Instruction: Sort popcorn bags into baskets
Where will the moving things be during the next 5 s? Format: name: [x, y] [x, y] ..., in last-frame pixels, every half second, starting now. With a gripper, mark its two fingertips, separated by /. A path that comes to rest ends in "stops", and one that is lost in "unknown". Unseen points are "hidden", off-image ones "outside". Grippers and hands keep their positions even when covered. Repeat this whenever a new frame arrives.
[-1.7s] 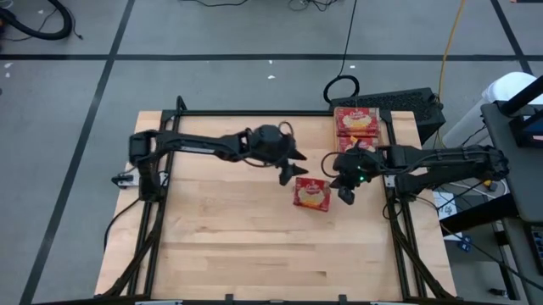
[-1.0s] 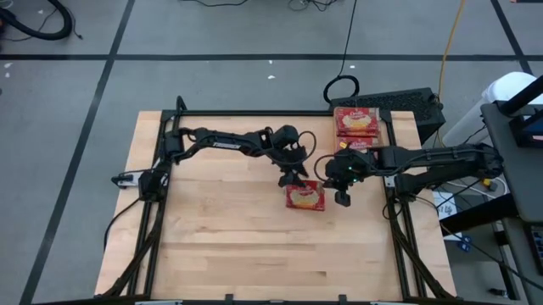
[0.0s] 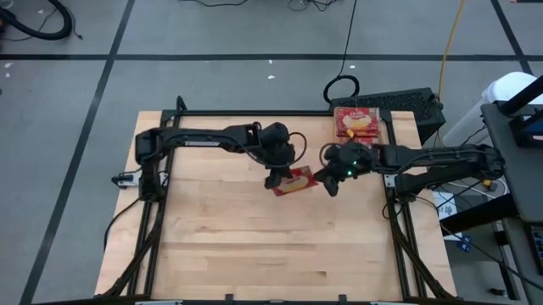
red popcorn bag: [293, 180] [293, 180] [294, 183] [311, 166] [344, 152] [350, 150] [357, 148] stops
robot's left gripper: [292, 177]/[292, 178] [290, 173]/[290, 174] [290, 178]/[290, 179] [285, 146]/[288, 154] [274, 140]/[280, 148] [275, 147]/[279, 153] [268, 154]/[271, 160] stops
robot's right gripper: [313, 178]/[314, 176] [304, 166]/[307, 157] [300, 174]/[300, 169] [319, 160]/[319, 160] [350, 147]/[350, 147] [363, 139]/[363, 139] [366, 131]/[366, 131] [364, 135]/[365, 135] [370, 129]/[378, 128] [367, 138]/[374, 137] [360, 144]/[365, 144]

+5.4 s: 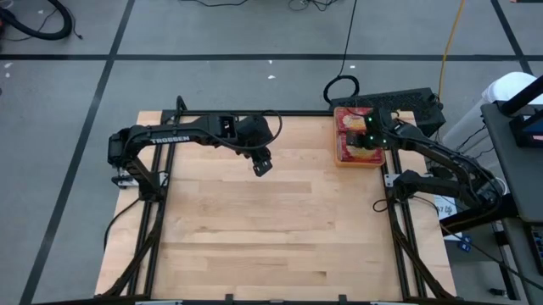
robot's left gripper: [267, 152]/[270, 158] [258, 152]/[260, 159] [249, 138]/[249, 138] [244, 153]/[244, 153] [240, 172]/[240, 173] [232, 172]/[232, 172] [222, 172]/[222, 172] [222, 169]/[222, 169] stops
robot's right gripper: [353, 142]/[357, 143] [340, 124]/[342, 124] [338, 123]/[338, 123] [331, 142]/[331, 142] [325, 156]/[325, 156] [325, 166]/[325, 166] [327, 172]/[327, 172] [331, 173]/[331, 173] [333, 179]/[333, 179] [338, 179]/[338, 179] [338, 180]/[338, 180]

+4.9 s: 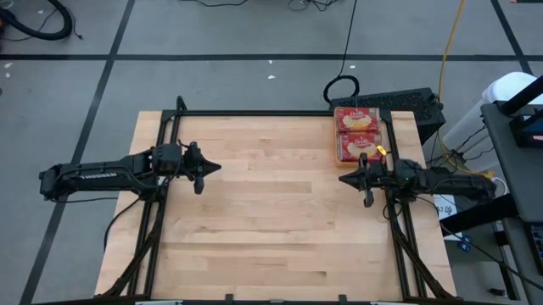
robot's left gripper: [222, 167]/[222, 167] [222, 167]/[222, 167] [215, 166]/[215, 166] [218, 166]/[218, 166] [219, 172]/[219, 172] [218, 177]/[218, 177] [215, 173]/[215, 173] stops

